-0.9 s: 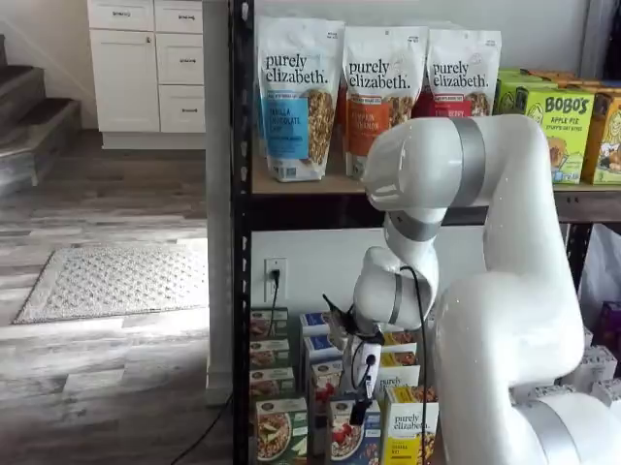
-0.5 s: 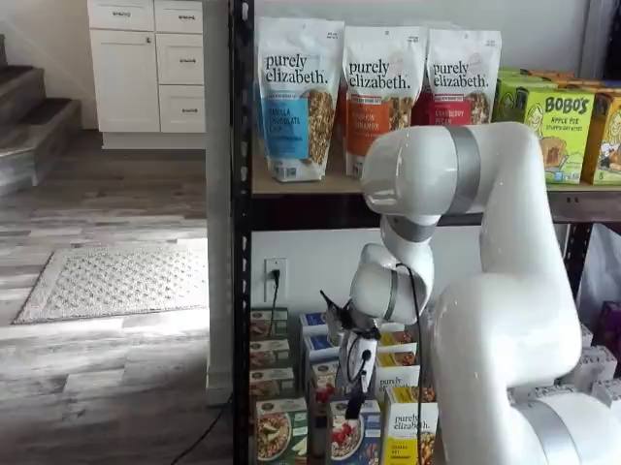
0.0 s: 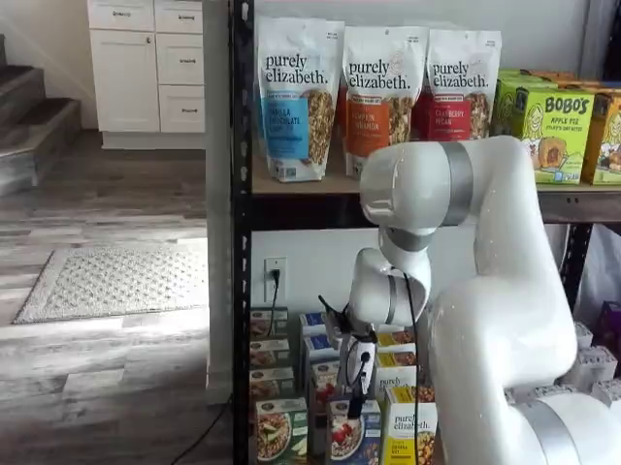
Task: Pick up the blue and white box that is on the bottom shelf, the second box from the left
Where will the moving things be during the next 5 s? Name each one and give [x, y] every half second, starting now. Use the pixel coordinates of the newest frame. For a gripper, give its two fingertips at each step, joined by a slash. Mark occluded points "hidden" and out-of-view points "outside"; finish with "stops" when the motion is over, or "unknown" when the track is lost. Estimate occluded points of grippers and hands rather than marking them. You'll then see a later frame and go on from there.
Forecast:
robot gripper: [353, 418]/[347, 401] [352, 423]/[347, 407] [352, 430]/[347, 413] [353, 433]/[348, 417] [354, 434]/[350, 420] [355, 435]/[351, 423] stops

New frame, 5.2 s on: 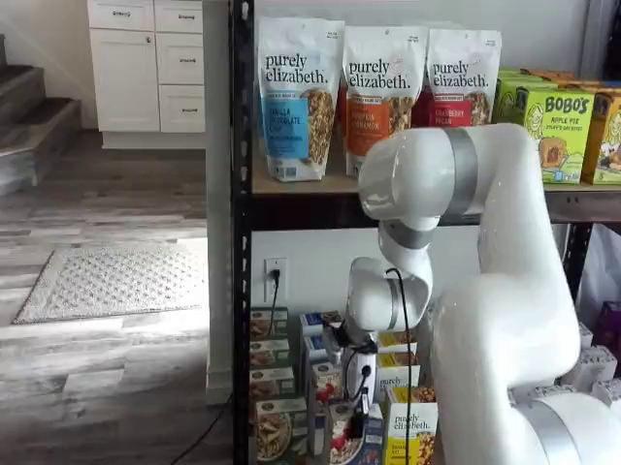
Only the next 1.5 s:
blue and white oatmeal box: [353, 441] [360, 450] [361, 441] [363, 425]
robot gripper: [356, 438]/[352, 428] [362, 450]/[358, 439] [364, 437]/[360, 427] [366, 414]/[362, 404]

